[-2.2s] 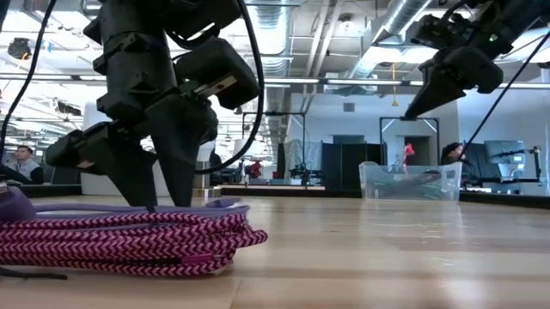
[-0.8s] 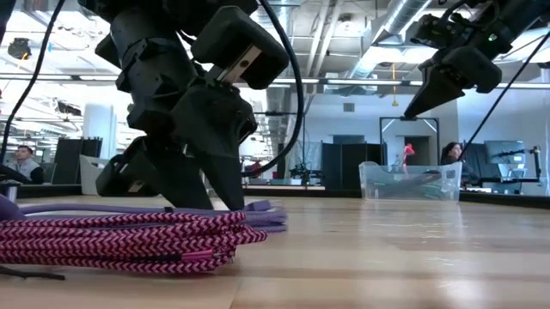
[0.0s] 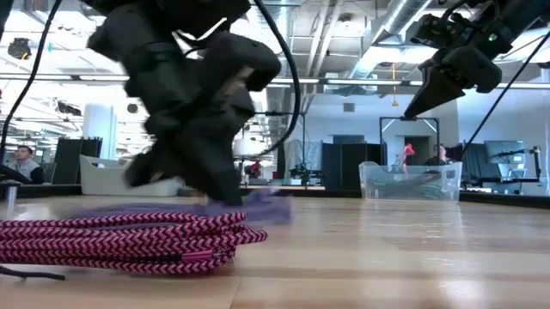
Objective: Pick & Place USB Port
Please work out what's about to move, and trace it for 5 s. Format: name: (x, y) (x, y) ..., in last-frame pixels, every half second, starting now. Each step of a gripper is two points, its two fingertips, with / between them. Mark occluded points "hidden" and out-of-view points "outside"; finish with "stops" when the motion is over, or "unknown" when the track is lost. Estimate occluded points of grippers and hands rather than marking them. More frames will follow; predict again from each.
purple coiled cable: (182, 211) (201, 137) (184, 119) (159, 132) (140, 160) (132, 166) stops
robot's left gripper: (238, 208)/(238, 208) (228, 124)/(229, 124) (200, 100)/(201, 100) (164, 126)/(165, 126) (147, 152)/(148, 152) (158, 142)/(171, 143) (218, 94)/(220, 90) (235, 35)/(234, 20) (243, 80)/(244, 63) (174, 150)/(173, 129) (59, 86)/(39, 37)
robot's right gripper: (406, 115)/(406, 115) (405, 114)/(405, 114) (405, 114)/(405, 114) (404, 113)/(404, 113) (404, 114)/(404, 114) (404, 113)/(404, 113) (404, 114)/(404, 114) (397, 106)/(397, 106) stops

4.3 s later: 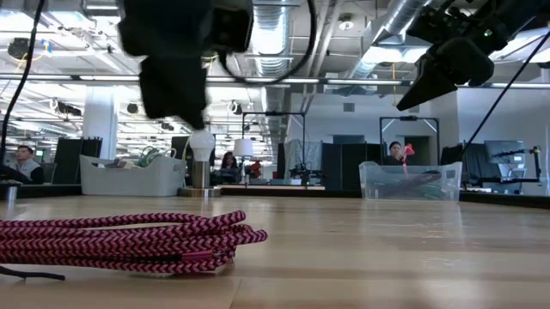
pink and black braided cable: (122, 244) (122, 244) (122, 244) (122, 244) (122, 244) (122, 244) (122, 244) (122, 243) (122, 240) (123, 236) (158, 165)
robot's left gripper: (199, 124)/(200, 103) (141, 116)/(133, 78) (15, 62)/(5, 43) outside (200, 59)/(200, 59) (185, 66)/(185, 64) (128, 147)/(123, 133) (83, 198)/(57, 170) (52, 285)/outside (98, 286)/(91, 292) (203, 173)/(203, 172)
robot's right gripper: (398, 108)/(398, 108) (398, 108)/(398, 108) (398, 108)/(398, 108) (401, 111)/(401, 111) (407, 117)/(407, 117) stops

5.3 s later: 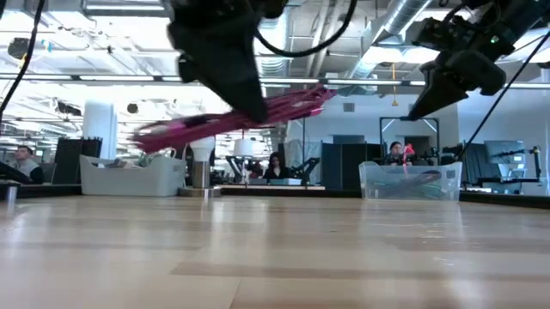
pink and black braided cable: (234, 119) (306, 75) (320, 39) (318, 39) (316, 39) (318, 42) (331, 49) (372, 70) (407, 92) (404, 111) (394, 142)
robot's left gripper: (256, 120)/(257, 119) (334, 76)/(335, 76) (328, 35)/(329, 35) (330, 35)/(330, 34) (331, 34)/(331, 33) (330, 34)/(331, 33) (325, 37)/(332, 32) (312, 43)/(322, 39) (260, 24)/(269, 16) (204, 38)/(208, 32) (196, 46)/(198, 40)
robot's right gripper: (409, 118)/(409, 118) (405, 85)/(405, 85) (393, 3)/(384, 12) (343, 11)/(339, 21) (339, 13)/(338, 14) (338, 16)/(338, 16) (345, 15)/(345, 15) (376, 47)/(376, 47) (410, 71)/(410, 71) (409, 89)/(409, 89) (397, 125)/(397, 125)

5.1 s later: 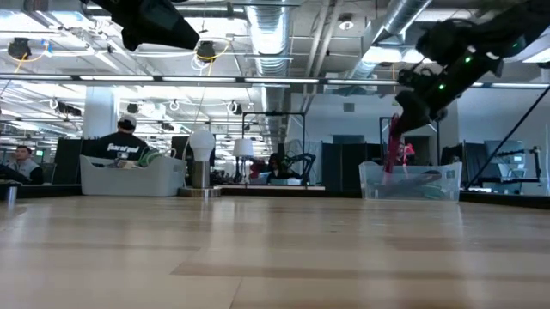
pink and black braided cable: (392, 149) (383, 166) (392, 168) (402, 178) stops
robot's left gripper: (196, 45)/(199, 39) (197, 44)/(199, 39) (197, 44)/(199, 38) (197, 44)/(199, 39) (197, 44)/(200, 38) outside outside outside outside outside outside
robot's right gripper: (394, 133)/(394, 133) (383, 150)/(385, 151) (393, 152)/(400, 151) (396, 122)/(408, 119) (386, 74)/(399, 79) (383, 21)/(379, 40) outside outside outside outside outside/(456, 5)

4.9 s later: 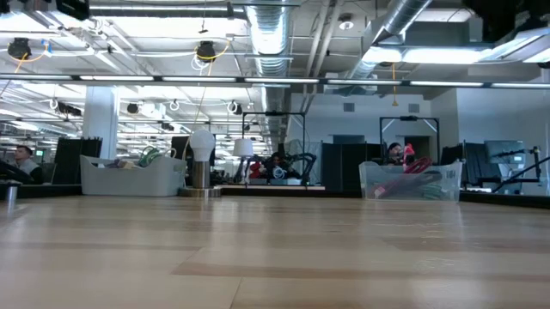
robot's left gripper: outside outside outside outside (81, 4)/outside (94, 13)/(77, 3) stops
robot's right gripper: outside/(461, 0) (462, 14)/(437, 39) (451, 47)/(428, 68) (447, 65)/(426, 82) stops

